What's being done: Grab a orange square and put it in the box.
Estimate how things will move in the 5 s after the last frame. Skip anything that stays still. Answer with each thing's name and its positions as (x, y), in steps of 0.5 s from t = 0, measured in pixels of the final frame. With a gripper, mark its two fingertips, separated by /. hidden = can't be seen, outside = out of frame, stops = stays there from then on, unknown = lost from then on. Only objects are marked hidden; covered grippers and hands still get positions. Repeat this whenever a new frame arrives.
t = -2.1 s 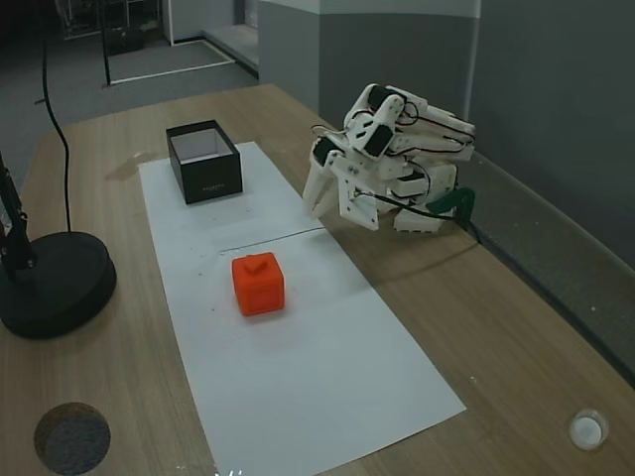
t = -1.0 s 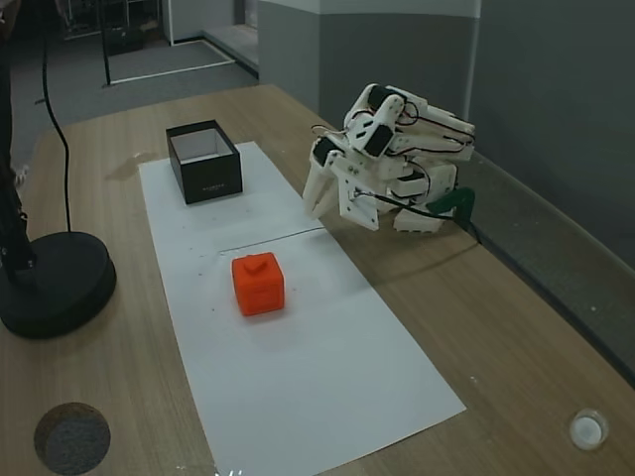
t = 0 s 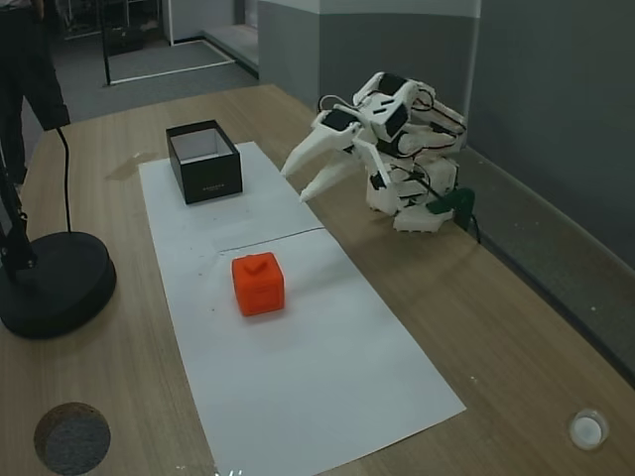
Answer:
orange cube: (258, 284) (258, 284) (258, 284) (255, 283) (248, 282) (240, 281) (238, 278) (239, 279) (241, 278) (243, 277) (239, 262)
white robot gripper: (283, 175)/(301, 199) (257, 180)/(294, 202) (243, 226)/(290, 228) (237, 273)/(286, 256) (231, 281)/(281, 264) (225, 281)/(275, 264) (213, 268)/(263, 255) (217, 273)/(265, 258) (218, 272)/(267, 256) (219, 271)/(268, 255) (216, 256)/(262, 240)

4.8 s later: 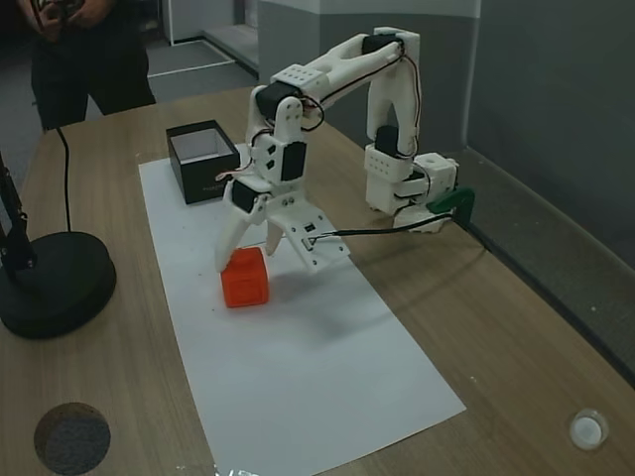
orange cube: (244, 277) (231, 239) (218, 201) (209, 172) (204, 148) (199, 134) (199, 159) (198, 170) stops
white robot gripper: (220, 271)/(269, 254) (209, 233)/(252, 220) (198, 196)/(236, 185) (191, 162)/(224, 158) (186, 132)/(216, 136) (187, 106)/(212, 115) (211, 95)/(224, 101) (259, 94)/(265, 99) (301, 97)/(304, 104) (310, 122)/(313, 130) (308, 163)/(313, 169)

